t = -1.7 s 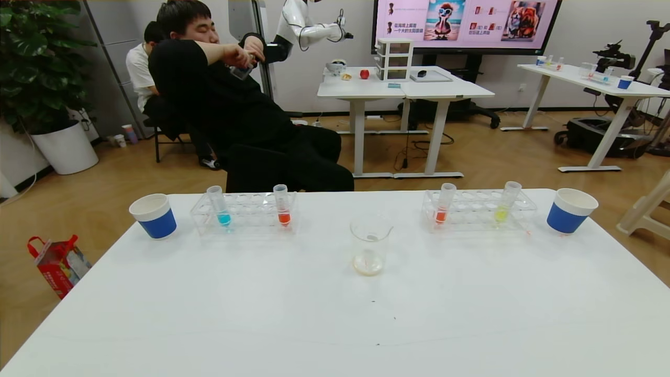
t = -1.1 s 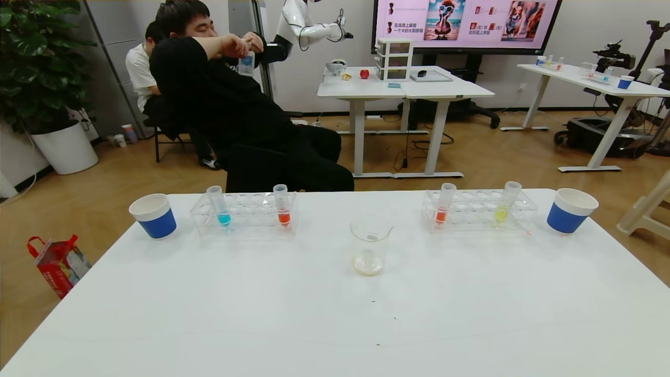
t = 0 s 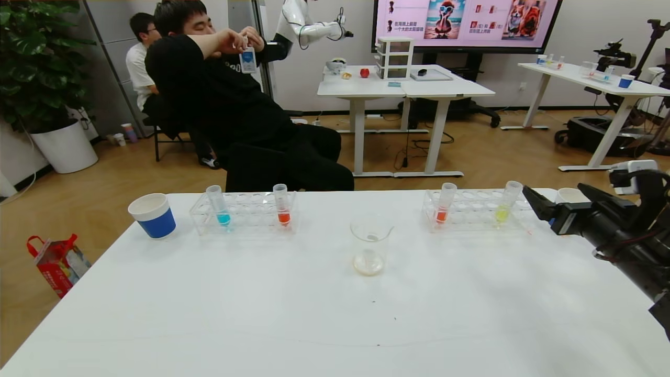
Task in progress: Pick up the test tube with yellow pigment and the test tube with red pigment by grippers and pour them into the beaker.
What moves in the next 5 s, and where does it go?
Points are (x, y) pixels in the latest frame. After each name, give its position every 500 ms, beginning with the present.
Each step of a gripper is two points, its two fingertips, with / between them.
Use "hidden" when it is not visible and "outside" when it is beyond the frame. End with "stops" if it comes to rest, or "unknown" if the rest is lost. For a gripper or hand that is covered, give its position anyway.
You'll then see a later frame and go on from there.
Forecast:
test tube with yellow pigment: (507, 203) (507, 203) (507, 203) (508, 203) (508, 202) (513, 193) (522, 170) (483, 145) (429, 142) (392, 150) (387, 159)
robot's right gripper: (533, 183)/(584, 182) (506, 194)/(550, 195) (492, 185)/(532, 186) (489, 186)/(527, 187) (510, 183)/(517, 184) (513, 178)/(524, 178) (521, 150)/(533, 150) (491, 128)/(501, 127) (410, 117)/(421, 112) (376, 138)/(385, 128) (371, 151)/(378, 139)

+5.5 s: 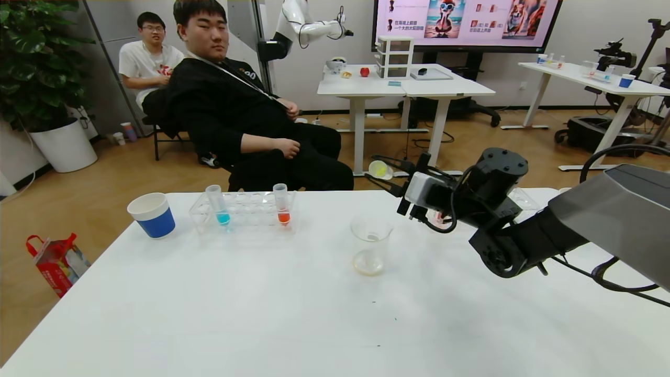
test tube with yellow pigment: (381, 170) (380, 176) (379, 182) (379, 183) (378, 184) (379, 181) (380, 176) (388, 170) (434, 162) (482, 156) (549, 163)
robot's right gripper: (368, 166)/(374, 153) (362, 174)/(367, 161) (365, 185)/(368, 173) (365, 188)/(368, 176) (365, 188)/(368, 178) (365, 194)/(366, 184) (367, 185)/(368, 177) (368, 168)/(370, 155) (412, 91)/(425, 77) (470, 126)/(482, 122) (569, 136)/(581, 137)

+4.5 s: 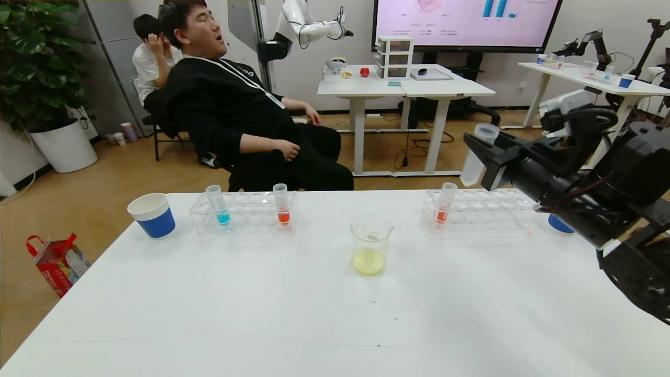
test tube with yellow pigment: (477, 155) (545, 163) (612, 171) (611, 172) (587, 174) (578, 182) (573, 193) (575, 206) stops
robot's right gripper: (466, 121)/(479, 116) (562, 136)/(575, 137) (619, 143)/(632, 145) (608, 148)/(621, 150) (582, 151)/(595, 152) (572, 164)/(583, 165) (569, 162)/(592, 165) (548, 149)/(594, 153) (495, 125)/(539, 126) (544, 60)/(602, 62) outside

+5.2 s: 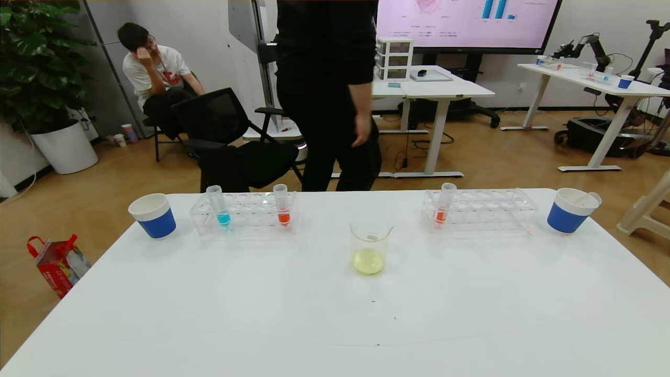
robot's left gripper: outside outside outside outside outside outside outside (17, 199)/(99, 206) (155, 180)/(218, 179) (225, 197)/(277, 195) (248, 206)/(296, 205)

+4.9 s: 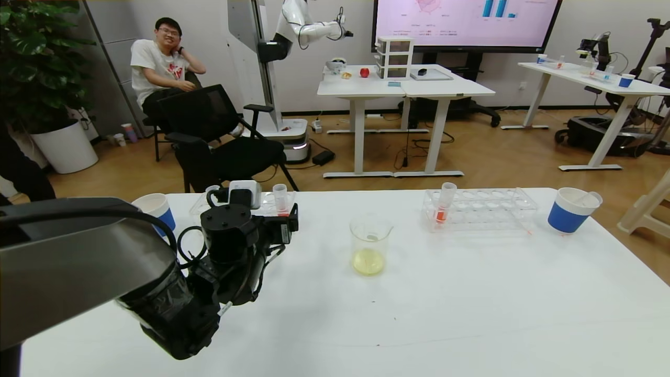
test tube with red pigment: (283, 206) (283, 206) (283, 206) (283, 205) (280, 189) (284, 174) (313, 166) (337, 174) (355, 181) (364, 184) (366, 187)
robot's left gripper: (247, 208)/(294, 208) (259, 193)/(303, 192) (263, 193)/(302, 192) (278, 190)/(289, 190) (275, 174)/(287, 174) (277, 158)/(289, 158) (318, 144)/(329, 150) (355, 161)/(364, 172) (375, 170)/(381, 184) (379, 177)/(382, 191) (381, 184)/(382, 197)

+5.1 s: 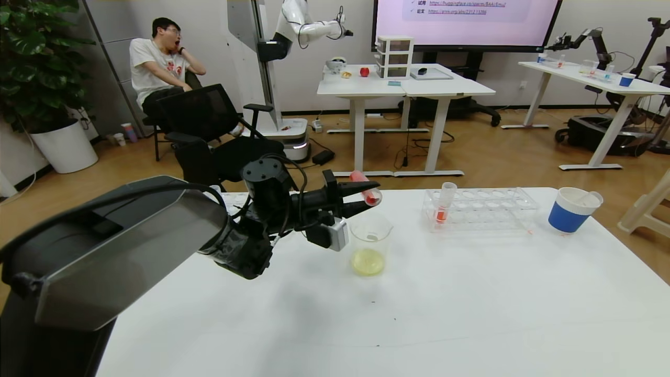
test tube with red pigment: (366, 188) (357, 188) (354, 185) (355, 183) (353, 175) (334, 166) (295, 162) (257, 157) (177, 153) (125, 165) (135, 175)
robot's left gripper: (381, 187)/(382, 199) (372, 188)/(372, 200) (371, 190)/(370, 199) (373, 189)/(371, 197) (372, 189)/(371, 198) (338, 129)/(347, 139) (307, 140)/(320, 140) (275, 143)/(289, 143) (163, 132)/(178, 131) (116, 147)/(131, 145) (126, 158)/(140, 156)

